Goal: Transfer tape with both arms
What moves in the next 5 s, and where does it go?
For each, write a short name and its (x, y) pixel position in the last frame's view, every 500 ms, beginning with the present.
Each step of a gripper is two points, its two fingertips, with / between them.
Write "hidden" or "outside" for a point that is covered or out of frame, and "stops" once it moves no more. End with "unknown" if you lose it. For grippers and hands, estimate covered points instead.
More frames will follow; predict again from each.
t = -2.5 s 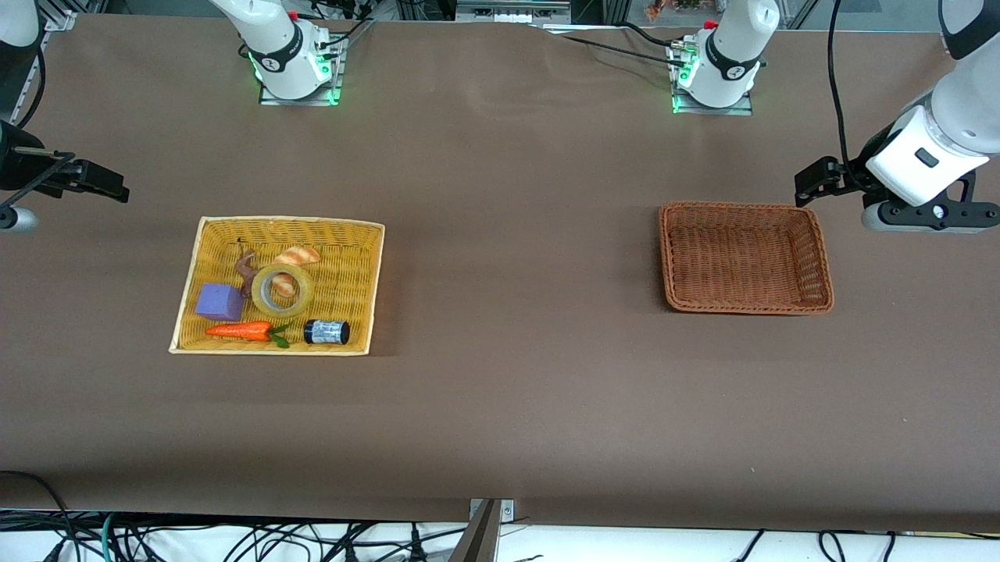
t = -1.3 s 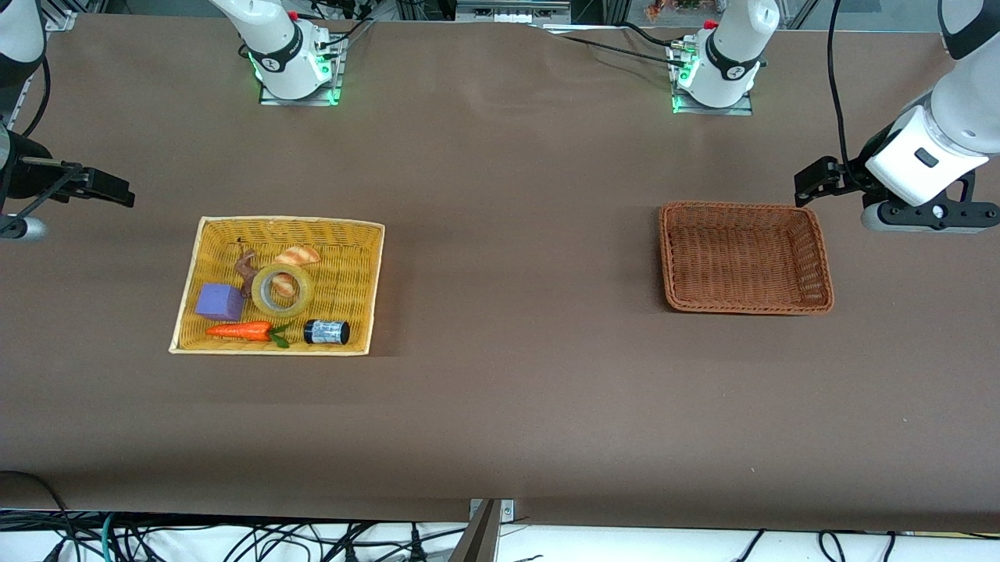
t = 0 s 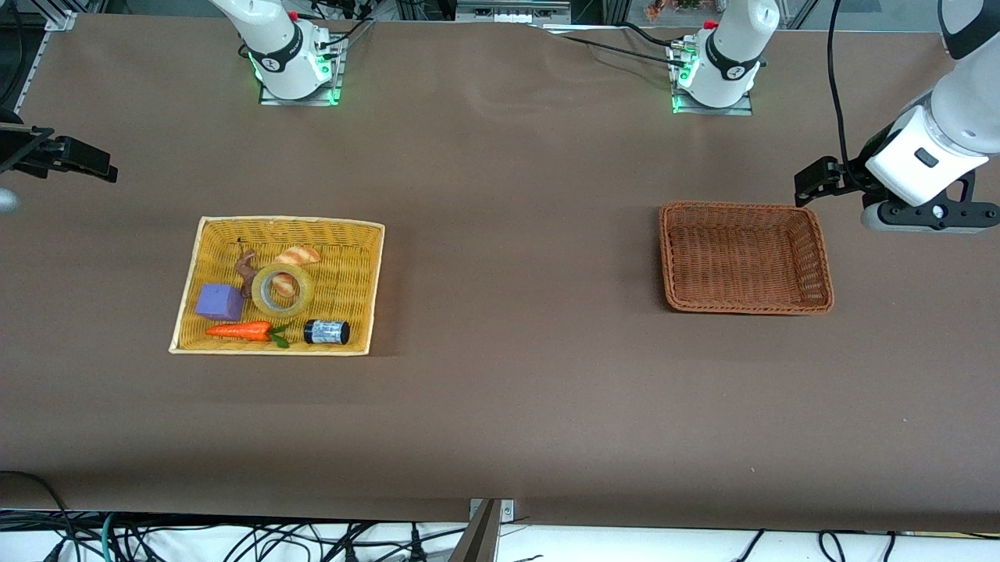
yellow tape roll: (283, 289) (283, 289) (283, 289) (283, 289) (283, 289) (283, 289) (283, 289) (283, 289) (283, 288) (293, 286) (345, 279)
robot's right gripper: (50, 171)/(113, 175) (83, 194)/(143, 195) (167, 255)/(216, 254) (207, 265)/(251, 264) (211, 281)/(255, 280) (201, 297)/(247, 295) (224, 304)/(267, 302) (238, 297)/(277, 295) (259, 292)/(278, 290) (254, 293)/(265, 292) (318, 282)/(329, 282)

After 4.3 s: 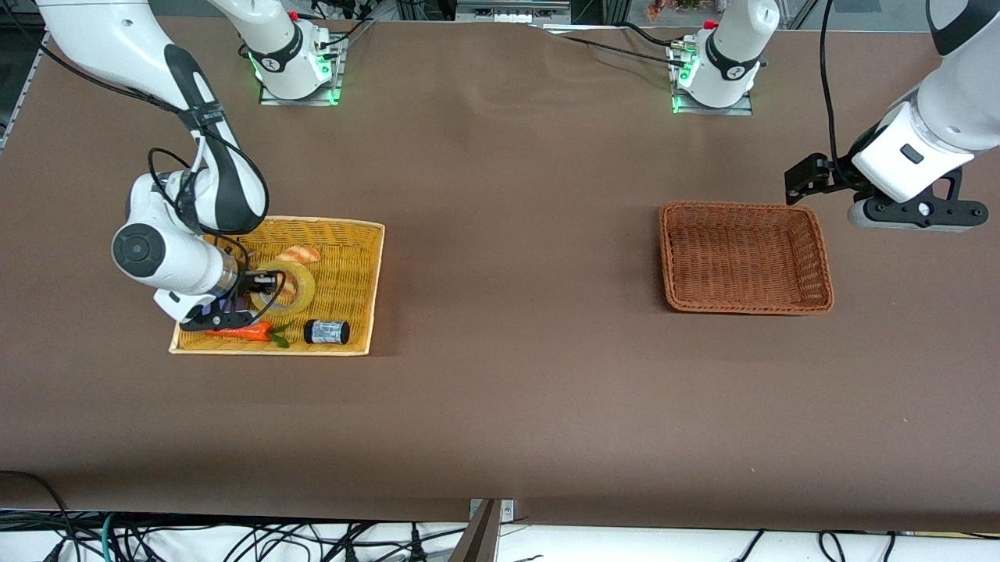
yellow tape roll: (284, 287) (309, 283) (415, 272) (496, 264) (506, 267) (516, 269) stops
robot's left gripper: (789, 198)/(852, 201) (790, 198)/(852, 201) (791, 198)/(853, 201) (792, 198)/(854, 201) (794, 198)/(856, 201) (790, 196)/(852, 200) (751, 199)/(808, 204) (642, 230)/(688, 234) (555, 249)/(596, 250) (520, 263)/(558, 258) (525, 271)/(551, 267)
robot's right gripper: (257, 291)/(267, 290) (282, 288)/(293, 287) (402, 258)/(413, 259) (480, 265)/(490, 267) (492, 270)/(506, 273) (479, 273)/(519, 280) (370, 297)/(419, 297) (226, 296)/(278, 293) (113, 275)/(169, 272) (39, 229)/(101, 232) outside/(58, 185)

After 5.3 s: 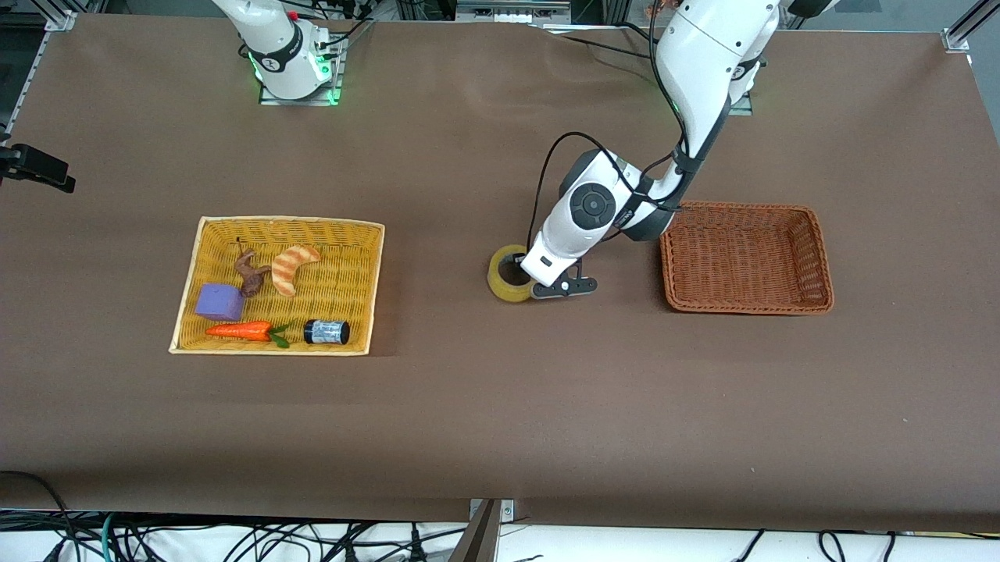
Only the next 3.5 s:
yellow tape roll: (512, 273) (572, 263) (679, 246) (726, 239) (725, 246) stops
robot's left gripper: (530, 270)/(540, 269) (580, 267)/(590, 267) (715, 239)/(725, 242) (740, 254)/(750, 257) (738, 258)/(758, 266) (775, 217)/(825, 235) (807, 172)/(869, 195) (808, 198)/(872, 212)
robot's right gripper: (3, 181)/(70, 186) (9, 194)/(74, 198) (12, 197)/(77, 200) (20, 198)/(83, 201) stops

